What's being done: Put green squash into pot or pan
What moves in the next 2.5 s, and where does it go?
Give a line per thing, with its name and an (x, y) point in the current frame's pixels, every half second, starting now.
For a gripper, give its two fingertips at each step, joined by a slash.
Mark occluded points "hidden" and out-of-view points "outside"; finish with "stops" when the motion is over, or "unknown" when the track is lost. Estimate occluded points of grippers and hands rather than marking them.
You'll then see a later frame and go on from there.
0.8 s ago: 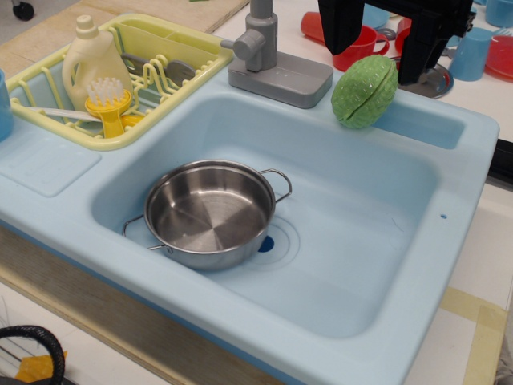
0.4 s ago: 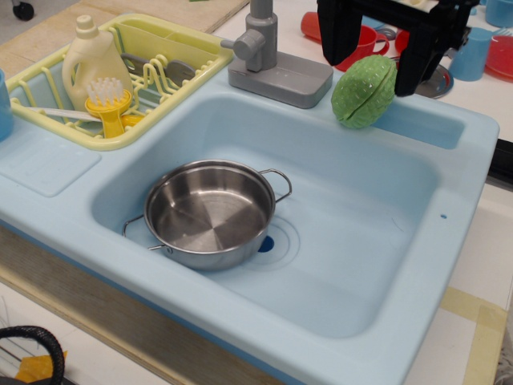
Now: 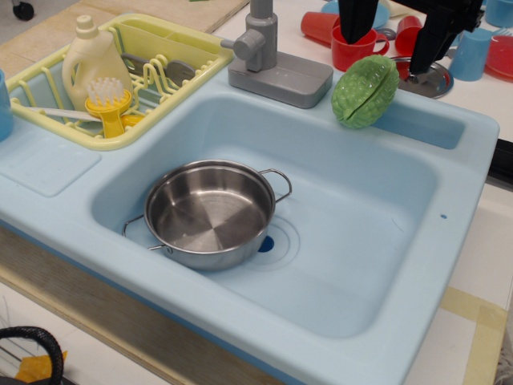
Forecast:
green squash: (365, 91) (370, 92) (374, 92) (370, 92) (344, 87) (252, 136)
black robot gripper: (351, 43)/(417, 74) (347, 65)/(413, 89) (341, 87)/(405, 107) (337, 94)/(399, 112) (306, 95)/(378, 113) (217, 142)/(293, 156)

